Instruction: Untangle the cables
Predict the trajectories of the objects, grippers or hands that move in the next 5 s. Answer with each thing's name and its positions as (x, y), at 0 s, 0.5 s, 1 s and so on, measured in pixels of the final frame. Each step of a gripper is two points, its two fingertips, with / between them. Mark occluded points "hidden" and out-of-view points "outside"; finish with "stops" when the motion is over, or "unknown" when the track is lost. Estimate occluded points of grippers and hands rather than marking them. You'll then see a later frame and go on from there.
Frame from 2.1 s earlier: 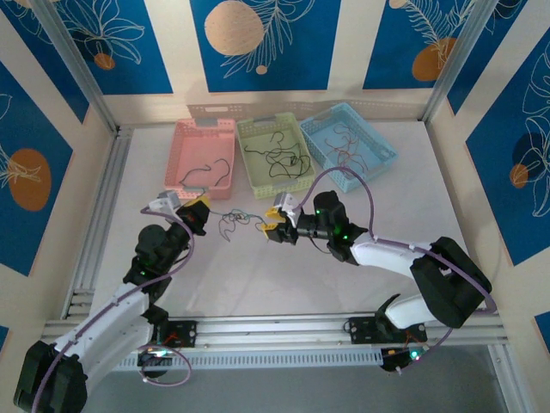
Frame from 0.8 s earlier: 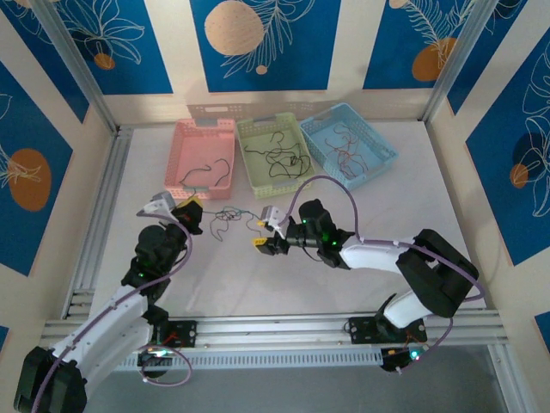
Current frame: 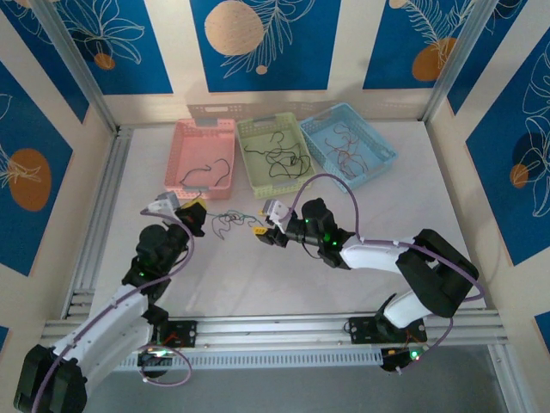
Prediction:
green cable: (224, 214) (224, 214) (220, 213) (215, 210) (208, 204) (216, 204) (231, 208) (239, 212) (221, 213) (203, 214) (186, 214)
black cable: (229, 223) (230, 225) (230, 224) (230, 220) (228, 212) (235, 213) (246, 216) (250, 221) (255, 216) (260, 211) (262, 206)
robot's left gripper: (201, 199)/(201, 199) (201, 200)/(201, 199) (189, 202)/(189, 202) (186, 206)/(187, 206) (181, 192)/(182, 191) (188, 192)/(189, 192) (206, 193)/(207, 193) (214, 196)/(215, 196) (195, 197)/(195, 197) (163, 205)/(163, 205) (149, 209)/(150, 209)
robot's right gripper: (254, 227)/(259, 214) (256, 223)/(257, 221) (270, 205)/(270, 204) (271, 206)/(272, 205) (277, 208)/(288, 195) (274, 216)/(282, 200) (272, 221)/(278, 205) (272, 219)/(275, 211) (297, 196)/(298, 196) (349, 184)/(349, 184) (370, 199)/(370, 199)

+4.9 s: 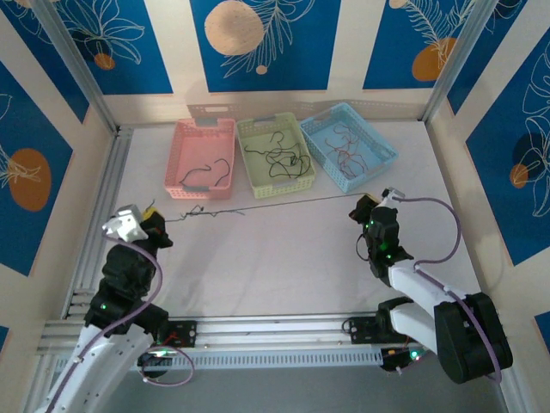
green cable: (189, 214) (180, 213) (179, 211) (180, 208) (182, 204) (194, 206) (213, 211) (217, 213) (210, 213) (200, 198) (189, 179)
black cable: (264, 206) (272, 208) (275, 206) (279, 205) (283, 204) (284, 208) (282, 215) (283, 218) (281, 219) (284, 217) (289, 215)
robot's left gripper: (152, 208)/(153, 207) (141, 210)/(142, 210) (148, 208)/(149, 208) (106, 211)/(106, 211) (104, 203)/(105, 203) (168, 191)/(169, 190) (178, 189)/(178, 189) (182, 193)/(183, 193) (171, 194)/(172, 194) (137, 201)/(138, 200) (154, 180)/(155, 180)
robot's right gripper: (368, 196)/(368, 196) (377, 202)/(377, 203) (373, 201)/(373, 201) (374, 203)/(374, 203) (379, 202)/(379, 203) (319, 186)/(334, 187) (263, 228)/(271, 212) (259, 231)/(263, 217) (263, 222)/(263, 222) (293, 199)/(293, 199) (294, 199)/(294, 198)

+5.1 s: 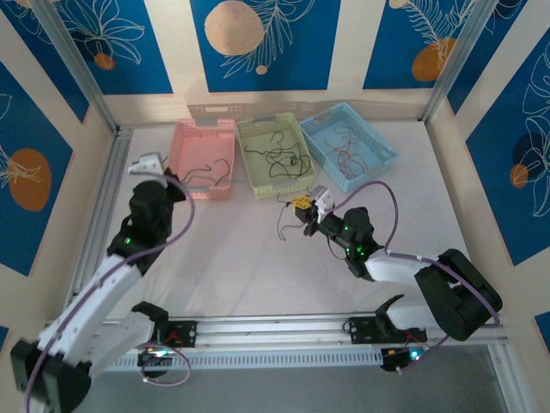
black cable: (290, 214) (290, 214) (289, 214) (287, 217) (284, 219) (283, 220) (282, 220) (281, 218) (280, 217) (282, 211) (288, 197)
robot's left gripper: (161, 168)/(161, 167) (146, 127)/(154, 124) (164, 157)/(187, 150) (165, 161)/(187, 153) (229, 205)/(241, 211) (254, 219)/(263, 227) (264, 215)/(265, 216) (257, 209)/(258, 209) (247, 208)/(248, 209) (235, 210)/(235, 210) (223, 207)/(241, 215)
robot's right gripper: (294, 199)/(294, 199) (293, 199)/(294, 199) (291, 199)/(291, 199) (288, 202)/(288, 201) (276, 213)/(277, 213) (274, 216)/(275, 216) (274, 216)/(274, 216) (274, 216)/(274, 216) (278, 209)/(278, 209) (279, 207)/(280, 206) (284, 201)/(285, 201)

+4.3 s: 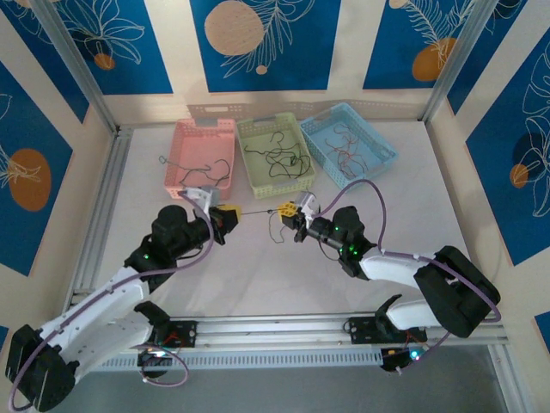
black cable: (279, 216) (286, 203) (292, 189) (300, 201) (309, 229) (310, 236) (311, 236) (298, 201) (275, 145) (285, 144) (288, 151)
robot's left gripper: (239, 208)/(239, 208) (233, 211)/(234, 211) (212, 215)/(234, 220) (214, 210)/(236, 215) stops
robot's right gripper: (279, 207)/(280, 206) (279, 206)/(280, 206) (290, 181)/(290, 181) (324, 199)/(324, 199) (325, 218)/(336, 219) (309, 206)/(323, 208) (317, 207)/(318, 207) (313, 151)/(313, 151) (308, 27)/(308, 27) (286, 64)/(286, 64) (284, 139)/(298, 139)

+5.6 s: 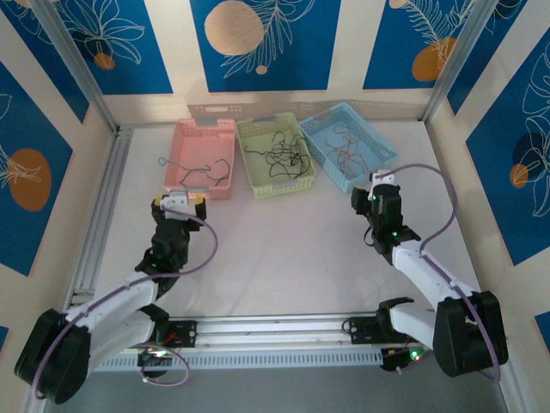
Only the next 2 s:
robot's left gripper: (166, 196)/(195, 195) (158, 203)/(184, 203) (165, 193)/(195, 195) stops

